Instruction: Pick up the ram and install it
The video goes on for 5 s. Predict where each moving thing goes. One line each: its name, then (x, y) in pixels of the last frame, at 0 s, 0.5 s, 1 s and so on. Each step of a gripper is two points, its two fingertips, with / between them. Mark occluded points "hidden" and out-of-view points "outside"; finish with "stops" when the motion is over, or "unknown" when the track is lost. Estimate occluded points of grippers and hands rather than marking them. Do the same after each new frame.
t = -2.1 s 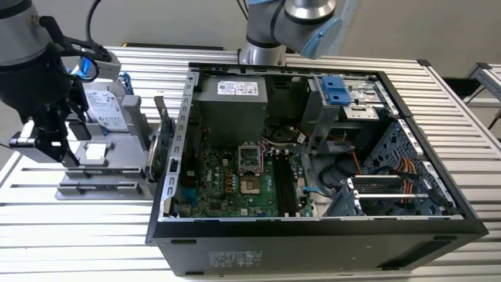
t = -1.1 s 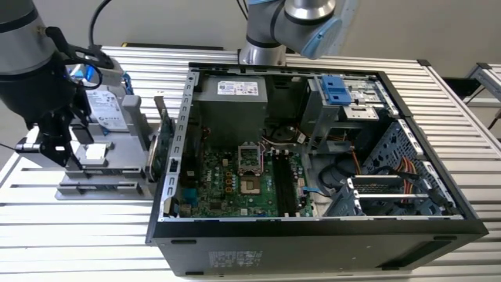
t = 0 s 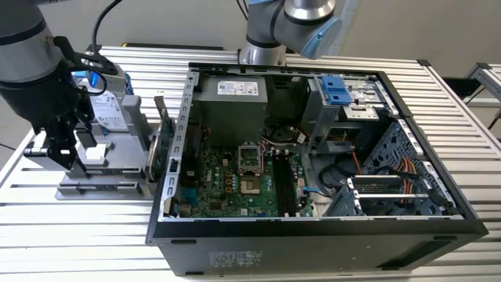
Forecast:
robot gripper: (88, 177)/(93, 147) (88, 177)/(94, 148) (89, 177)/(95, 149) (89, 177)/(95, 150) (90, 177)/(96, 152) (91, 178)/(97, 154) (91, 179)/(98, 155) (92, 181)/(99, 157) (92, 184)/(99, 159) (93, 185)/(100, 161) (94, 187)/(101, 163)

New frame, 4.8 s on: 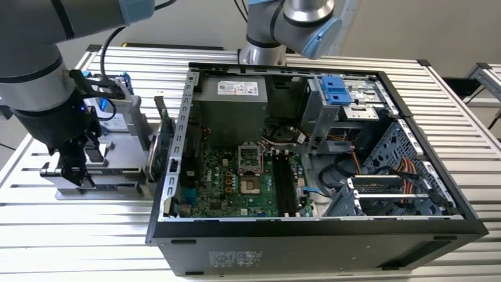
robot gripper: (94, 186)/(101, 162) (95, 188)/(102, 164) (96, 189)/(103, 165) (97, 190)/(104, 166) (97, 191)/(104, 167) (98, 193)/(105, 168) (99, 194)/(106, 169) (100, 194)/(107, 170) (101, 195)/(108, 172) stops

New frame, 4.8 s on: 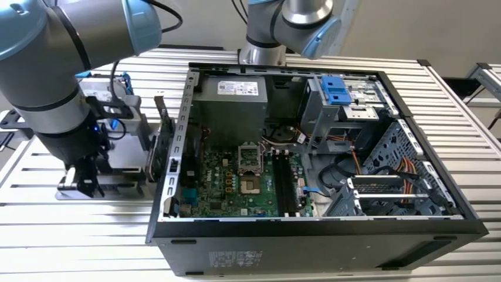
robot gripper: (103, 197)/(109, 174) (104, 197)/(109, 175) (105, 196)/(109, 177) (106, 193)/(109, 183) (107, 193)/(109, 183) stops

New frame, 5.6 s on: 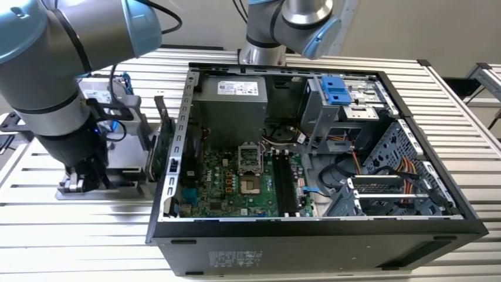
RAM stick: (98, 186) (97, 185) (96, 184) (95, 183) (95, 181) (94, 180) (93, 179) (93, 177) (91, 176) stops
robot gripper: (106, 188)/(107, 186) (106, 187)/(106, 184) (105, 186)/(106, 183) (104, 185)/(105, 182) (103, 183)/(104, 181) (102, 182)/(103, 180) (102, 181)/(103, 179) (101, 180)/(102, 178) (100, 179)/(101, 177) stops

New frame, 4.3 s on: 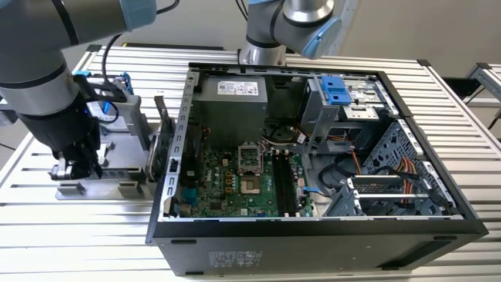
RAM stick: (91, 175) (90, 174) (90, 173) (89, 172) (88, 171) (88, 169) (87, 168) (86, 166) (85, 165) stops
robot gripper: (99, 178)/(100, 175) (99, 177)/(100, 175) (98, 177)/(99, 174) (98, 175)/(99, 173) (97, 174)/(98, 172) (96, 172)/(97, 170) (95, 171)/(96, 169) (94, 170)/(95, 168) (94, 169)/(94, 166) stops

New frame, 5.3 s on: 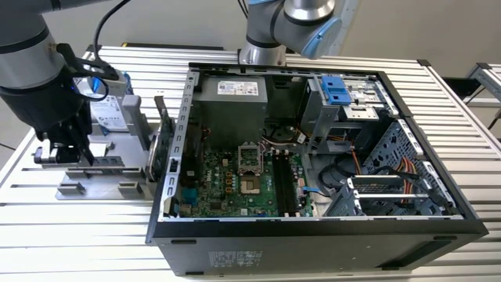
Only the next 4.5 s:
RAM stick: (82, 161) (81, 160) (80, 159) (79, 157) (78, 156) (76, 154) (75, 152) (73, 151) (71, 149) (70, 147)
robot gripper: (91, 165)/(92, 163) (90, 164)/(91, 161) (89, 162)/(90, 160) (88, 161)/(89, 159) (87, 160)/(88, 157) (86, 158)/(87, 156) (85, 156)/(86, 154) (83, 155)/(84, 152) (82, 153)/(83, 151) (81, 151)/(81, 149)

